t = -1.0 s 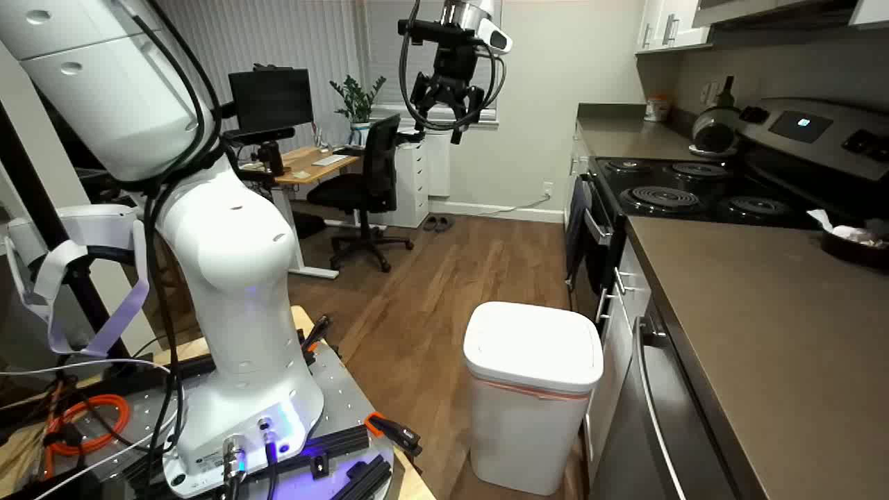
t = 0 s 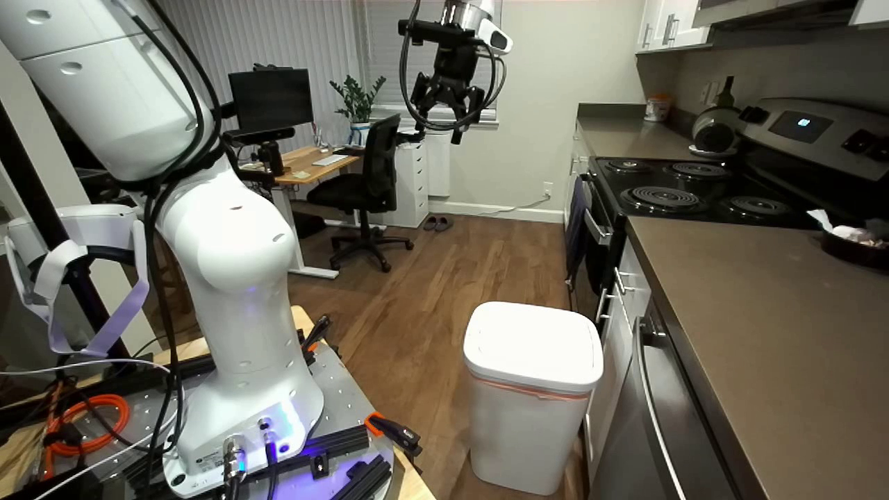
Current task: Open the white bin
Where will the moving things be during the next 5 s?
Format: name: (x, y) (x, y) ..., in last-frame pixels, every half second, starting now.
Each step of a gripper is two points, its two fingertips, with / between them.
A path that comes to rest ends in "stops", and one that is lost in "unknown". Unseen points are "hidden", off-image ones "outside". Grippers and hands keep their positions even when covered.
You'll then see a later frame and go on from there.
gripper: (454, 144)/(421, 132) (474, 169)/(441, 159) (510, 200)/(475, 195) (539, 231)/(503, 228) (546, 251)/(513, 248) (530, 264)/(501, 260) (510, 281)/(495, 279) (496, 295)/(496, 295) (488, 305)/(487, 305) (484, 309)/(483, 309) (476, 319)/(475, 318)

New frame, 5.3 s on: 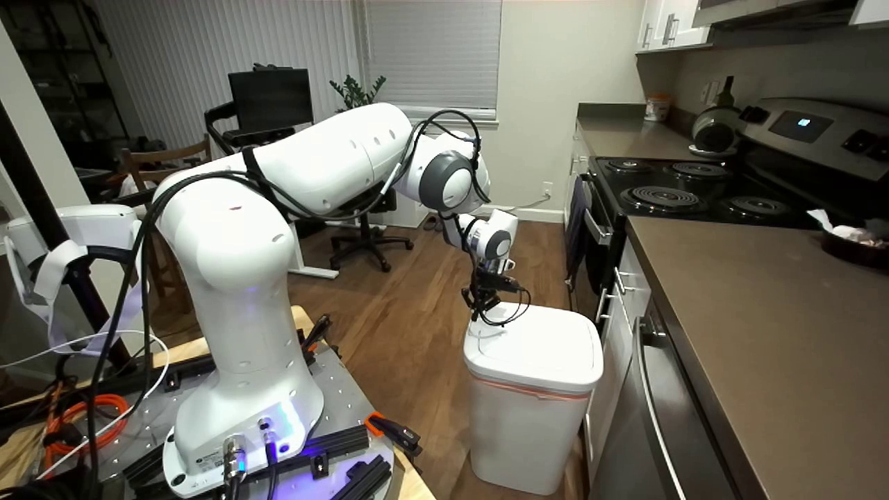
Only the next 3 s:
white bin lid: (535, 342) (535, 336) (538, 330) (558, 322) (578, 315) (589, 311) (589, 311)
gripper: (474, 320)/(473, 320) (473, 322)/(473, 322) (471, 314)/(470, 314) (461, 292)/(460, 292) (459, 278)/(458, 277) (464, 271)/(463, 271) (474, 270)/(458, 267)

